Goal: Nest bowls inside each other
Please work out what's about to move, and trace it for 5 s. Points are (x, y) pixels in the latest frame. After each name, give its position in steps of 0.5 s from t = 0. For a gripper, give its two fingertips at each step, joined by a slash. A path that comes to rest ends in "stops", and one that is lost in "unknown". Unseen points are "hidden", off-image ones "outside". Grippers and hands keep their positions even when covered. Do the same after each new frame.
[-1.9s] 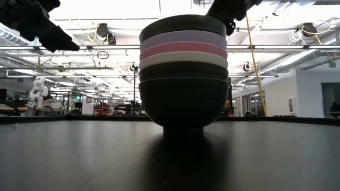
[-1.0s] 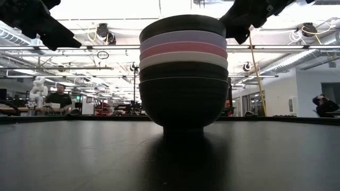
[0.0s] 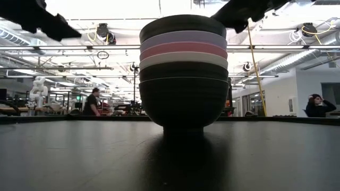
left gripper: (81, 36)/(66, 22) (73, 29)/(60, 19) (74, 28)/(63, 21) (75, 36)/(61, 29) (67, 37)/(58, 30) (58, 33)/(43, 25) (62, 39)/(46, 29) (72, 50)/(64, 38) (82, 62)/(73, 50) (90, 74)/(78, 61) (92, 77)/(81, 65)
right gripper: (205, 22)/(225, 29) (231, 26)/(237, 22) (238, 31)/(242, 26) (245, 35)/(249, 31) (265, 31)/(271, 40) (283, 22)/(287, 44) (281, 28)/(288, 51) (271, 40)/(285, 60) (261, 46)/(266, 41) (255, 63)/(258, 60) (254, 62)/(258, 58)

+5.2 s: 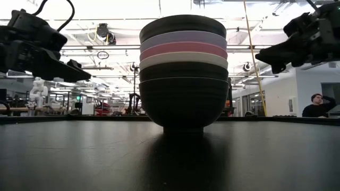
left gripper: (91, 76)/(81, 65) (79, 75)/(81, 62) (81, 80)/(82, 65) (79, 69)/(82, 58) (90, 71)/(82, 59) (95, 69)/(85, 58) (97, 77)/(84, 64) (94, 66)/(80, 56) (87, 60)/(74, 52) (81, 54)/(71, 47) (72, 47)/(70, 43)
right gripper: (256, 56)/(261, 51) (259, 59)/(278, 50) (259, 74)/(267, 65) (260, 68)/(267, 62) (258, 60)/(275, 50) (255, 63)/(274, 51) (254, 63)/(274, 52) (257, 53)/(273, 67) (262, 46)/(275, 64) (264, 43)/(275, 63) (266, 40)/(275, 63)

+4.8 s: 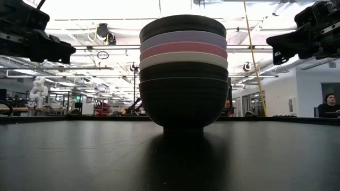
left gripper: (76, 50)/(70, 45) (66, 44)/(70, 41) (73, 48)/(61, 40) stops

